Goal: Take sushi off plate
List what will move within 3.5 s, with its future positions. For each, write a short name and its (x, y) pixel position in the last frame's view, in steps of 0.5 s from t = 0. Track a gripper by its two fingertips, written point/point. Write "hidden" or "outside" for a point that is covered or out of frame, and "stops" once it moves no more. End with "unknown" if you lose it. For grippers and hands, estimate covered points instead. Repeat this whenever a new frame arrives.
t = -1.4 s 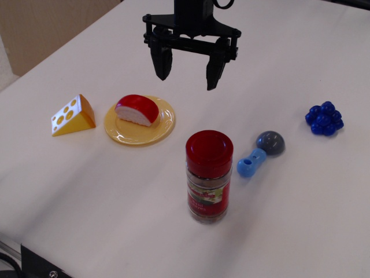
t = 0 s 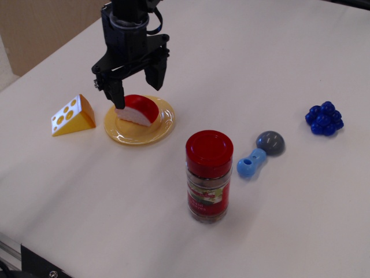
red and white toy sushi: (137, 110) (137, 110) (139, 111) (138, 108) (150, 87) (159, 78) (166, 78) (171, 74)
black robot gripper: (121, 109)/(158, 90) (119, 114)/(150, 95) (119, 114)/(142, 98) (122, 107)/(138, 95) (134, 87)/(148, 75) (141, 80)/(156, 67) (146, 82)/(162, 67) (146, 75)/(172, 58)

